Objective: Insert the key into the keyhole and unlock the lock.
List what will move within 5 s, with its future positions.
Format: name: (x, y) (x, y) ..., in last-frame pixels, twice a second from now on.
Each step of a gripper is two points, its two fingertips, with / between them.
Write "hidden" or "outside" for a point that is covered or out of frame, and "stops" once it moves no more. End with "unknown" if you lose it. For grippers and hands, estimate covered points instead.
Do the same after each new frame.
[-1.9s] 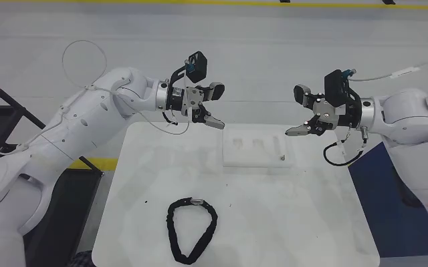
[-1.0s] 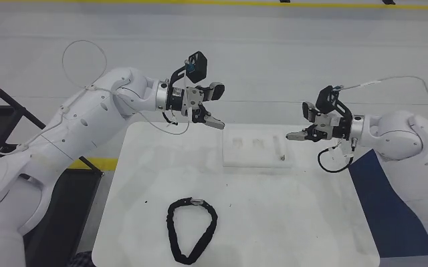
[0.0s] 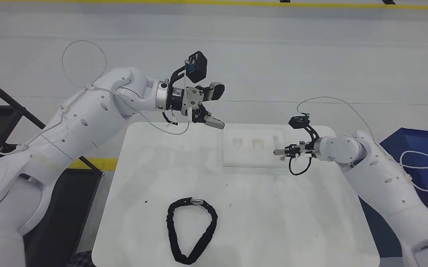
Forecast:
small metal key: (283, 158) (283, 158) (283, 158) hidden hidden hidden hidden hidden hidden (258, 158) (258, 158)
robot's right gripper: (273, 153)/(298, 148) (266, 156)/(291, 153) (266, 156)/(291, 153) (264, 157)/(292, 157) (270, 157)/(290, 158) (277, 157)/(286, 157) (280, 157)/(280, 157) (279, 150)/(279, 150) (264, 156)/(264, 156) (259, 157)/(259, 157) (259, 157)/(259, 157)

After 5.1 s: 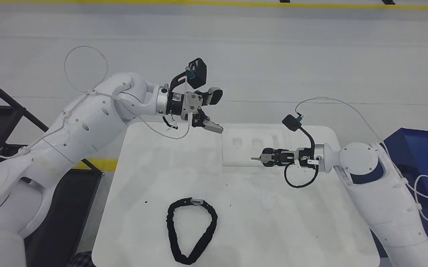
small metal key: (258, 158) (258, 158) (258, 158) (258, 158) (258, 158) (258, 158) (258, 158) (258, 158) (258, 158) (257, 163) (255, 175)
black chain lock: (191, 229) (191, 229) (191, 229) (191, 229) (191, 229) (191, 229) (191, 229) (192, 229) (192, 229) (199, 221) (215, 201)
robot's left gripper: (222, 95)/(223, 133) (216, 140)/(212, 177) (212, 165)/(205, 203) (200, 170)/(191, 206) (200, 170)/(191, 207) (202, 173)/(196, 211) (197, 183)/(189, 221) (198, 185)/(192, 223) (198, 199)/(197, 206) (207, 193)/(207, 195) (229, 182)/(229, 184)
robot's right gripper: (259, 157)/(259, 157) (259, 157)/(259, 157) (259, 157)/(259, 157) (259, 157)/(259, 157) (259, 157)/(259, 157) (259, 157)/(259, 157) (259, 157)/(259, 157) (259, 157)/(259, 157) (259, 157)/(259, 157) (259, 157)/(259, 157) (256, 174)/(256, 174)

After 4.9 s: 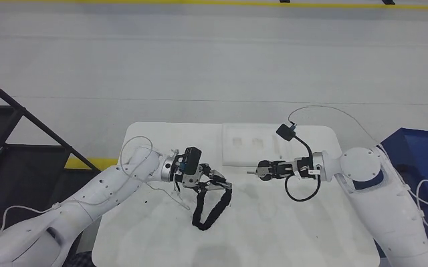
small metal key: (254, 173) (260, 182) (264, 180) (266, 179) (266, 180) (261, 184) (255, 189) (249, 194) (256, 190) (262, 183) (262, 182)
black chain lock: (211, 204) (234, 187) (240, 188) (239, 188) (238, 188) (240, 188) (244, 190) (248, 191) (244, 190) stops
robot's left gripper: (226, 183)/(226, 185) (245, 175)/(245, 176) (251, 169)/(251, 170) (251, 172)/(250, 173) (248, 175)/(248, 177) (245, 174)/(245, 175) (250, 179)/(249, 181) (252, 181)/(252, 182) (249, 175)/(249, 177) (252, 177)/(251, 178) (252, 179)/(251, 180)
robot's right gripper: (255, 171)/(256, 171) (263, 182)/(263, 182) (266, 179)/(266, 179) (271, 178)/(271, 178) (264, 181)/(265, 181) (263, 182)/(263, 182) (255, 188)/(256, 188) (250, 193)/(250, 193) (255, 188)/(255, 188) (261, 183)/(262, 182) (261, 181)/(262, 181)

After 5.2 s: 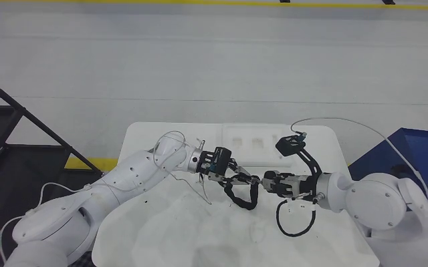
small metal key: (261, 182) (261, 185) (259, 186) (258, 188) (259, 188) (283, 224) (307, 236) (312, 238) stops
black chain lock: (241, 191) (241, 191) (241, 191) (241, 190) (241, 191) (239, 189) (236, 190) (234, 194) (233, 200) stops
robot's left gripper: (251, 180)/(251, 182) (251, 180)/(250, 181) (250, 180)/(249, 181) (250, 179)/(249, 180) (250, 181)/(250, 182) (247, 176)/(246, 177) (238, 176)/(237, 177) (234, 183)/(234, 184) (231, 187)/(231, 189) stops
robot's right gripper: (261, 181)/(261, 181) (260, 184)/(260, 184) (258, 184)/(258, 184) (257, 184)/(257, 184) (256, 183)/(256, 183) (255, 174)/(255, 174) (263, 168)/(264, 168) (292, 190)/(292, 190) (294, 216)/(295, 216) (294, 216)/(295, 216) (301, 223)/(302, 223)

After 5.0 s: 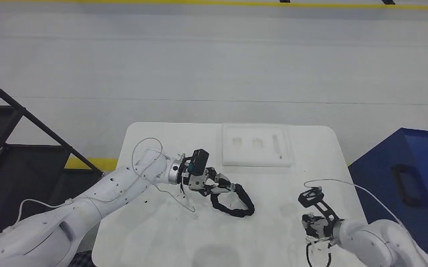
small metal key: (312, 238) (312, 238) (311, 239) (310, 240) (309, 242) (304, 240) (300, 209) (296, 183) (292, 175) (289, 168) (285, 160)
robot's right gripper: (301, 223)/(302, 223) (304, 247)/(311, 241) (303, 253)/(317, 240) (303, 249)/(312, 240) (308, 243)/(309, 243) (301, 237)/(301, 237) (300, 209)/(300, 209) (297, 185)/(297, 185) (297, 185)/(297, 185) (296, 175)/(297, 175) (283, 155)/(284, 155)

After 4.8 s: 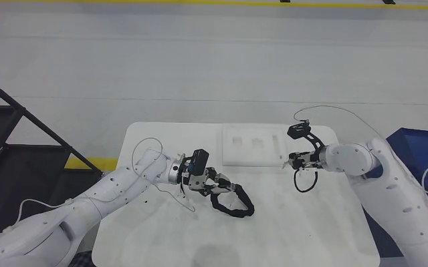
small metal key: (286, 164) (283, 154) stops
robot's right gripper: (288, 162)/(288, 162) (284, 149)/(284, 149) (285, 150)/(285, 150) (284, 151)/(285, 151) (283, 150)/(284, 150) (283, 150)/(283, 150) (284, 150)/(284, 150) (285, 151)/(285, 151) (286, 153)/(286, 153) (284, 154)/(285, 154) (282, 155)/(285, 154)

